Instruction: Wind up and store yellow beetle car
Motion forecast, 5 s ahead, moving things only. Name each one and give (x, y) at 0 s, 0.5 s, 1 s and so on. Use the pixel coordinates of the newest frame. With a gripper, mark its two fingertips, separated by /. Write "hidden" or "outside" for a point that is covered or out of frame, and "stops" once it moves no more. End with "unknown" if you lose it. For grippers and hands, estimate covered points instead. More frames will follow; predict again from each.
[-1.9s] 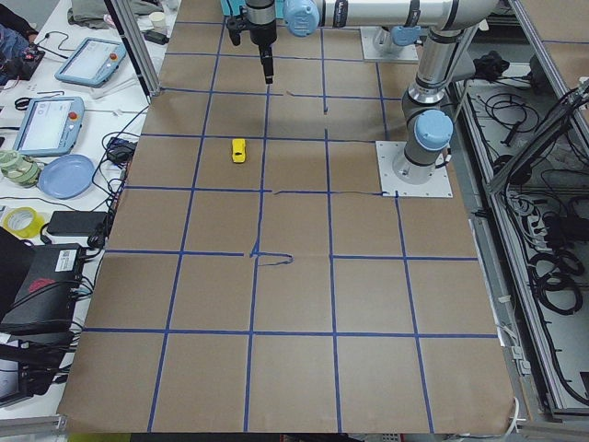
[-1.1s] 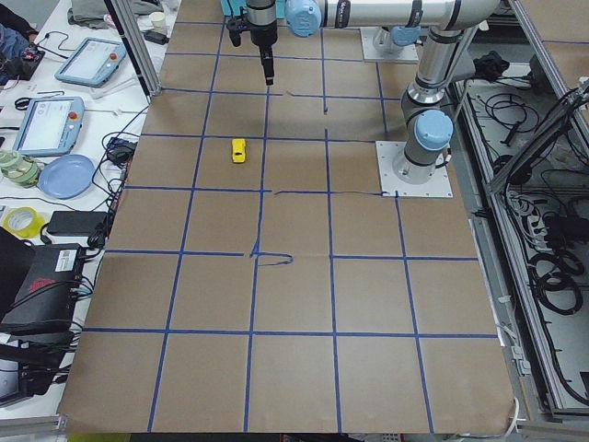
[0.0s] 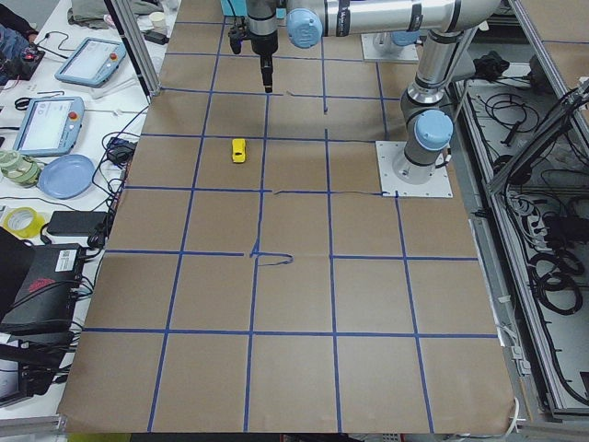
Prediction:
robot's left gripper: (269, 93)/(268, 75) (268, 92)/(267, 74) (266, 87)/(265, 69) (266, 93)/(264, 74) (257, 106)/(246, 89) (255, 124)/(232, 113) (257, 131)/(233, 126) (252, 138)/(228, 135) (251, 145)/(227, 144) (251, 148)/(228, 148) (252, 150)/(229, 150)

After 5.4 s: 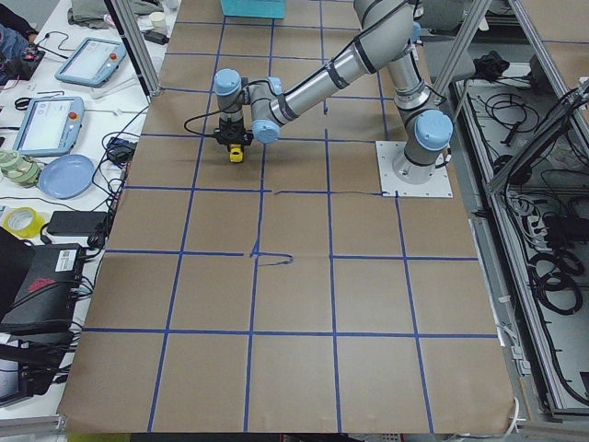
yellow toy beetle car: (237, 150) (238, 139) (239, 127) (239, 123) (239, 127) (239, 130) (238, 136) (237, 142) (235, 149) (234, 158) (233, 168)
robot's left gripper: (245, 151)/(228, 150) (239, 141)/(228, 141) (241, 122)/(230, 121) (247, 125)/(236, 124) (247, 128)/(236, 127) (245, 130)/(235, 129) (244, 134)/(233, 133) (243, 141)/(232, 140) (242, 150)/(231, 148) (240, 159)/(229, 157) (240, 169)/(229, 168)

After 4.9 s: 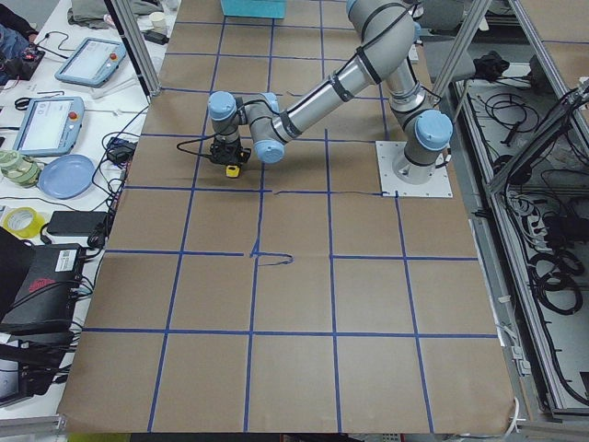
yellow toy beetle car: (234, 166) (233, 174) (232, 182) (232, 186) (232, 186) (232, 186) (232, 170) (231, 154) (231, 137) (232, 140) (232, 147)
robot's left gripper: (240, 166)/(229, 165) (239, 175)/(228, 174) (240, 186)/(228, 185) (240, 183)/(221, 181) (243, 180)/(218, 177) (244, 183)/(222, 181) (238, 184)/(227, 183) (235, 163)/(224, 161) (237, 136)/(226, 134) (239, 136)/(228, 134) (239, 146)/(228, 144)

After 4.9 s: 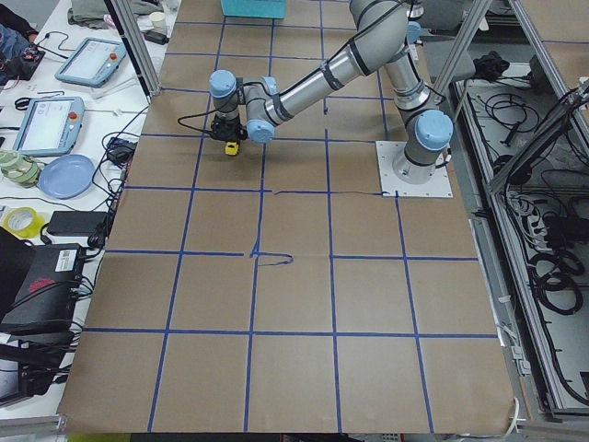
yellow toy beetle car: (233, 144) (231, 156) (230, 169) (233, 155) (242, 116) (250, 77) (255, 55) hidden hidden hidden hidden
robot's left gripper: (239, 144)/(229, 142) (236, 155)/(226, 154) (236, 169)/(225, 168) (237, 175)/(217, 171) (234, 165)/(210, 158) (233, 135)/(215, 119) (247, 109)/(239, 91) (259, 103)/(253, 86) (265, 87)/(264, 70) (275, 78)/(274, 61) (278, 80)/(280, 63)
robot's right gripper: outside outside outside outside outside outside outside outside outside outside (264, 0)/outside

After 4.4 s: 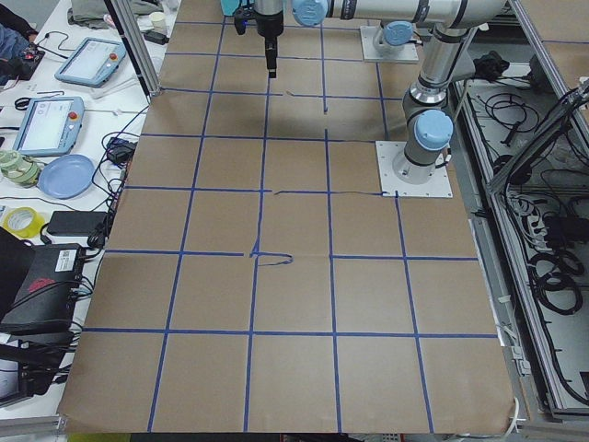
robot's left gripper: (274, 78)/(273, 61) (278, 80)/(279, 63) (280, 80)/(284, 61) (283, 84)/(285, 65) stops
robot's right gripper: outside outside (267, 12)/(248, 10) (270, 20)/(252, 19) (269, 22)/(251, 22) (271, 21)/(253, 20) (272, 23)/(256, 22) (269, 24)/(258, 24) (266, 17)/(258, 16) outside outside

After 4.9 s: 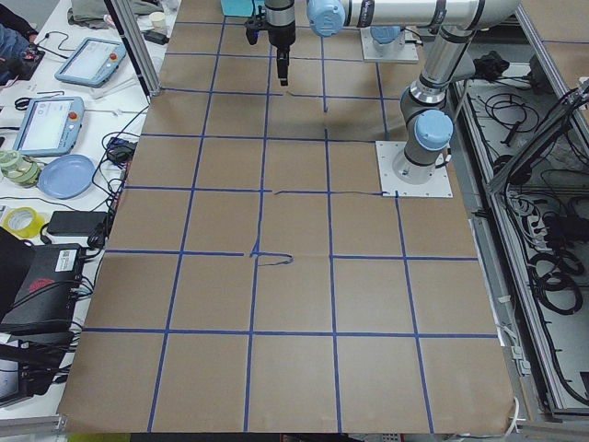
robot's right gripper: outside outside outside outside outside/(259, 1) outside/(257, 3) outside outside outside outside outside

